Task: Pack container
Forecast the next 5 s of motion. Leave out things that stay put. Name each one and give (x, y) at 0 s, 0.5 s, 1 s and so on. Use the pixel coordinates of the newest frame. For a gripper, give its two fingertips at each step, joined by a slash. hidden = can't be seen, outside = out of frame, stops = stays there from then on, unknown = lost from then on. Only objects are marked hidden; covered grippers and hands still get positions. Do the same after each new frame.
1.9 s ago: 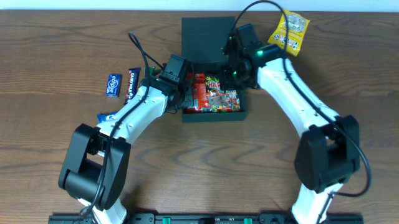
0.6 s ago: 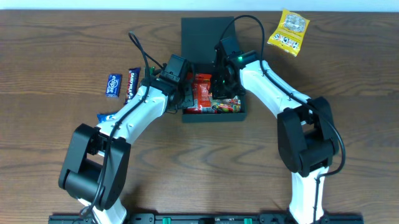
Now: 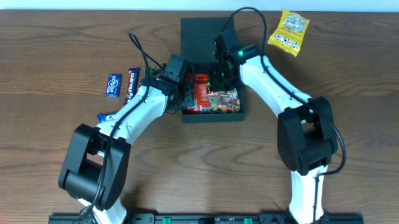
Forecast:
robot's left gripper: (183, 101)/(183, 101) (183, 101)/(183, 101) (183, 101)/(183, 101) (183, 101)/(183, 101) (183, 101)/(183, 101) (183, 101)/(183, 101) (183, 101)/(183, 101) (183, 101)/(183, 101) (181, 101)/(185, 101) (174, 88)/(200, 88) (170, 81)/(197, 86)
robot's right gripper: (218, 85)/(218, 85) (212, 78)/(212, 78) (219, 84)/(219, 84) (223, 90)/(223, 90) (216, 102)/(216, 102) (212, 106)/(212, 106) (220, 108)/(220, 108) (224, 107)/(224, 107) (264, 46)/(266, 46) (278, 41)/(298, 47) (280, 37)/(299, 42)

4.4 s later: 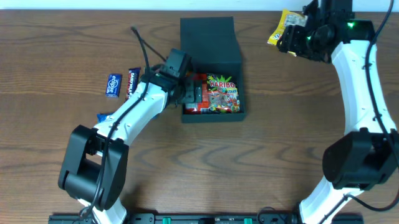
yellow Hacks candy bag: (289, 32) (289, 32) (289, 32) (289, 32) (289, 32) (289, 32) (289, 30) (287, 34) (272, 28) (241, 51) (218, 86)
robot's left gripper: (172, 95)/(199, 93) (170, 83)/(196, 87) (169, 76)/(198, 82) (169, 77)/(197, 82) (169, 78)/(197, 84) (169, 78)/(197, 84) (169, 78)/(197, 84) (168, 78)/(197, 84) (147, 55)/(178, 56) (133, 53)/(164, 53) (129, 53)/(159, 52)
robot's right gripper: (278, 43)/(298, 49) (280, 36)/(299, 42) (286, 38)/(304, 47) (287, 26)/(307, 36) (287, 30)/(306, 39) (285, 36)/(301, 44) (291, 40)/(292, 41) (292, 46)/(292, 46) (296, 20)/(296, 20) (244, 58)/(244, 58) (221, 89)/(221, 89)

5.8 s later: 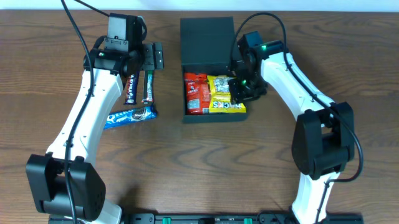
robot's left gripper: (129, 55)/(159, 54) (129, 55)/(159, 54) (129, 56)/(159, 55) (129, 58)/(159, 56) (129, 58)/(159, 56) (129, 58)/(159, 57) (123, 66)/(153, 71) (117, 90)/(148, 93) (117, 129)/(138, 108) (129, 129)/(140, 104) (127, 130)/(137, 104)
robot's right gripper: (233, 103)/(242, 102) (241, 73)/(242, 73) (233, 111)/(233, 111) (232, 112)/(232, 112) (226, 98)/(226, 98) (223, 112)/(223, 112) (211, 89)/(226, 84) (217, 56)/(244, 46) (227, 57)/(255, 49) (237, 58)/(265, 51) (238, 58)/(266, 51)

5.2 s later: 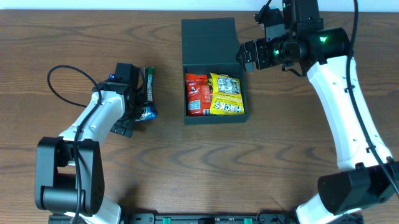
blue Oreo pack: (127, 117) (127, 117) (127, 117) (127, 117) (128, 117) (123, 107) (143, 95) (182, 86) (196, 85) (195, 89) (194, 92)
robot's left gripper: (125, 130)/(135, 105) (127, 132)/(136, 106) (130, 126)/(136, 110) (130, 125)/(136, 112) (129, 125)/(136, 115) (122, 117)/(130, 109) (139, 92)/(151, 89) (183, 78)/(195, 79) (194, 88)/(205, 90) (192, 94)/(203, 95) (187, 92)/(208, 96)
robot's right gripper: (238, 58)/(266, 51) (238, 58)/(267, 51) (238, 57)/(267, 50) (239, 57)/(268, 50) (239, 57)/(268, 50) (239, 56)/(268, 49) (254, 51)/(286, 46) (287, 50)/(320, 51) stops

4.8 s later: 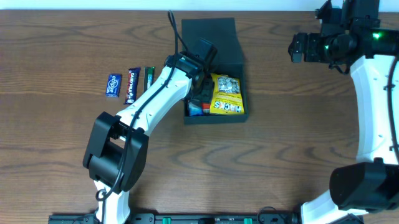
green and red chocolate bar: (148, 85) (148, 85) (148, 85) (149, 85) (149, 85) (150, 85) (151, 85) (152, 85) (152, 84) (182, 80) (203, 90)
robot's left gripper: (186, 93)/(207, 97) (185, 83)/(206, 87) (140, 70)/(163, 70) (143, 80)/(164, 81) (141, 84)/(158, 84) (144, 86)/(157, 86) (146, 86)/(155, 86) (148, 86)/(154, 86) (148, 85)/(153, 85) (175, 72)/(180, 72) (205, 91)/(210, 91)
robot's right gripper: (289, 50)/(322, 51) (288, 50)/(320, 52) (287, 50)/(319, 52) (287, 53)/(319, 55) (286, 53)/(319, 55) (286, 53)/(319, 55) (286, 53)/(318, 55) stops

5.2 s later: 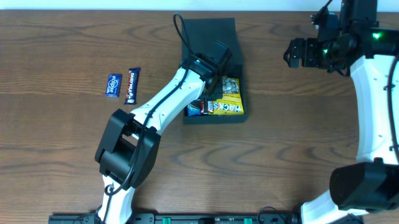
dark blue Dairy Milk bar: (132, 86) (132, 86) (132, 86) (132, 86) (132, 86) (132, 86) (132, 86) (133, 86) (134, 86) (137, 75) (193, 77)
robot's left gripper: (205, 95)/(209, 94) (200, 94)/(205, 94) (192, 86)/(208, 85) (120, 64)/(141, 61) (119, 87)/(138, 84) (124, 91)/(141, 90) (125, 87)/(141, 87) (128, 87)/(138, 87) (130, 87)/(136, 87) (131, 78)/(136, 78) (191, 73)/(196, 73)
robot's right gripper: (285, 57)/(316, 59) (285, 58)/(316, 60) (284, 58)/(316, 60) (284, 58)/(316, 60) (284, 57)/(316, 59) (284, 58)/(316, 60) (284, 58)/(316, 60) (284, 58)/(316, 60) (284, 58)/(316, 60) (285, 57)/(316, 59) (296, 56)/(327, 61)

